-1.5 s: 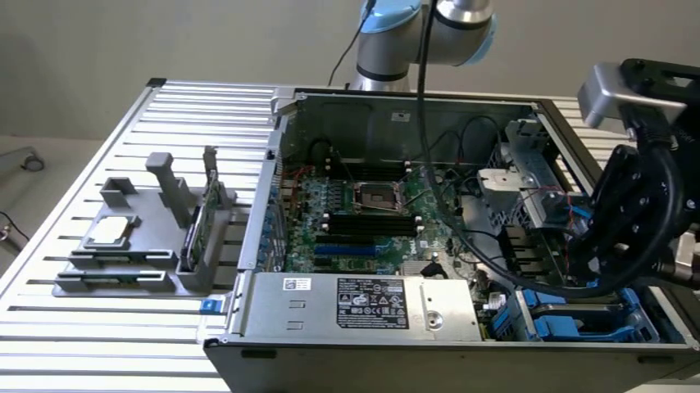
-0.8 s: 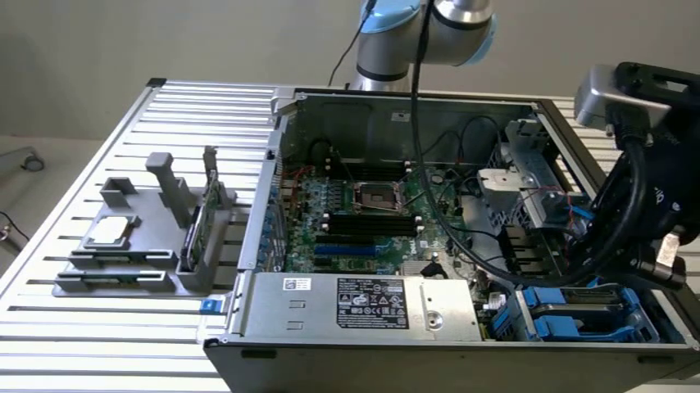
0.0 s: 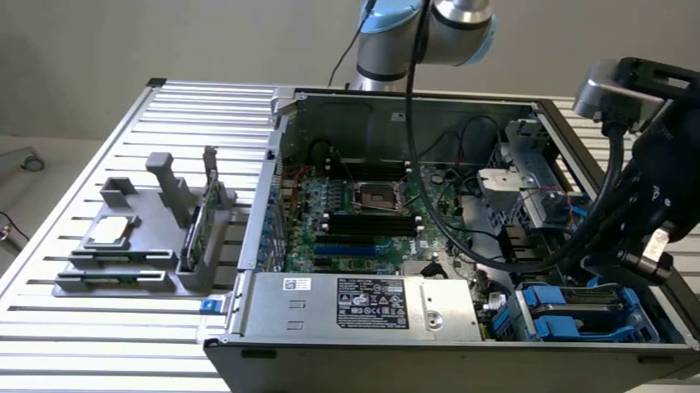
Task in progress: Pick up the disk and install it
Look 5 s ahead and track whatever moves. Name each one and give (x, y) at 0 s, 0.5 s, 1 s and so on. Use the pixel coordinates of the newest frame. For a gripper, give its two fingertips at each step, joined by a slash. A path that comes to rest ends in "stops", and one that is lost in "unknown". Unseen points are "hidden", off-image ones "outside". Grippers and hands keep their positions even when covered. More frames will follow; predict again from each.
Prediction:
gripper: (573, 265)/(569, 279) (575, 265)/(569, 278) (575, 264)/(569, 276) (577, 262)/(569, 274) (578, 260)/(570, 271) (580, 259)/(570, 270) (581, 258)/(571, 268) (582, 258)/(571, 267) stops

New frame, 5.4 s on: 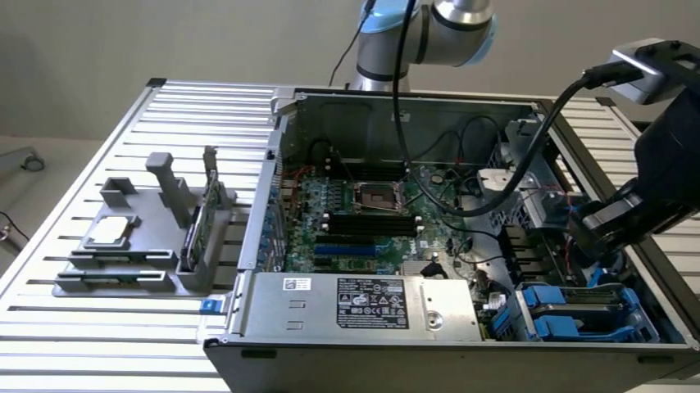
gripper: (589, 258)/(574, 264) (591, 258)/(575, 263) (593, 258)/(576, 262) (594, 258)/(577, 261) (596, 258)/(579, 261) (601, 257)/(584, 260) (607, 253)/(589, 255) (615, 249)/(596, 250) (618, 248)/(599, 249) (619, 244)/(600, 245) (619, 237)/(599, 236)

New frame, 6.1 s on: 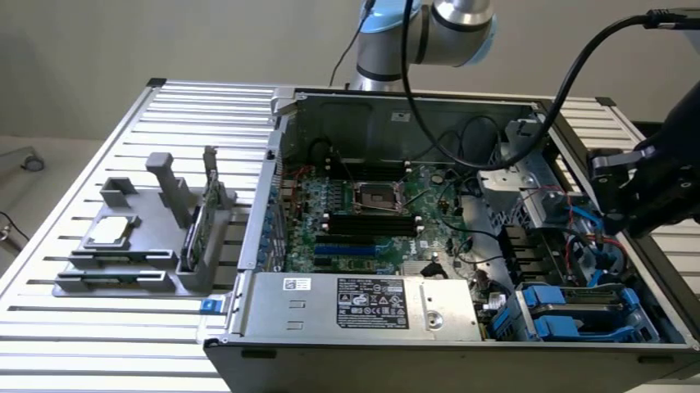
gripper: (624, 234)/(603, 232) (628, 237)/(607, 233) (632, 239)/(610, 235) (635, 242)/(613, 236) (636, 247)/(614, 240) (636, 254)/(615, 246) (634, 263)/(614, 254) (632, 272)/(612, 261) (630, 279)/(610, 268) (627, 287)/(608, 275) (623, 293)/(606, 280)

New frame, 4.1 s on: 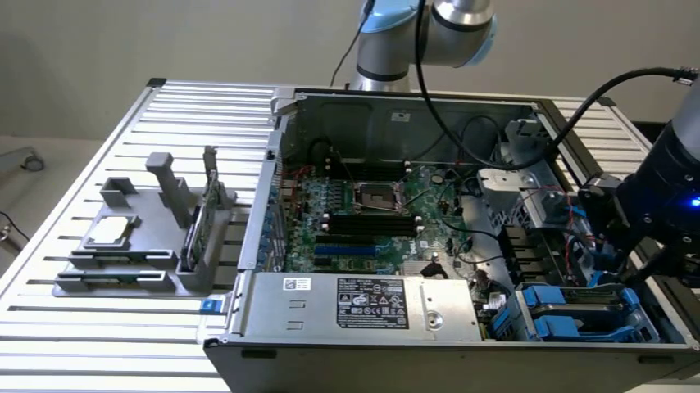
gripper: (629, 281)/(610, 270) (626, 289)/(608, 277) (623, 293)/(605, 280) (622, 290)/(604, 278) (620, 290)/(603, 277) (615, 288)/(599, 275) (610, 285)/(595, 273) (603, 281)/(596, 276) (602, 279)/(596, 274) (602, 277)/(595, 271) (597, 277)/(591, 271)

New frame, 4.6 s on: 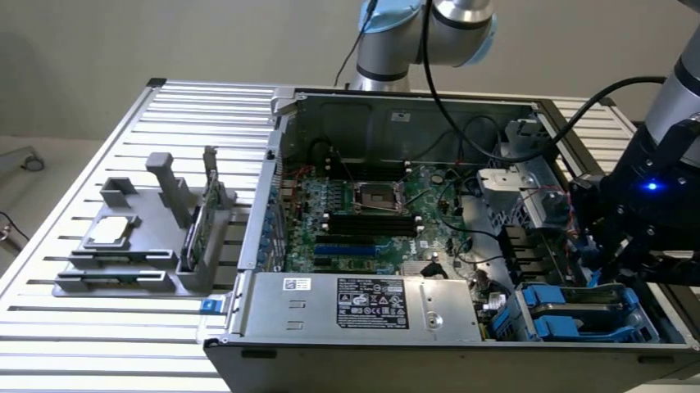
gripper: (601, 276)/(595, 271) (596, 277)/(590, 271) (595, 278)/(589, 272) (596, 278)/(590, 272) (596, 278)/(590, 272) (598, 281)/(592, 275) (601, 287)/(595, 281) (598, 291)/(592, 284) (594, 293)/(589, 287) (590, 294)/(584, 288) (590, 297)/(584, 290)

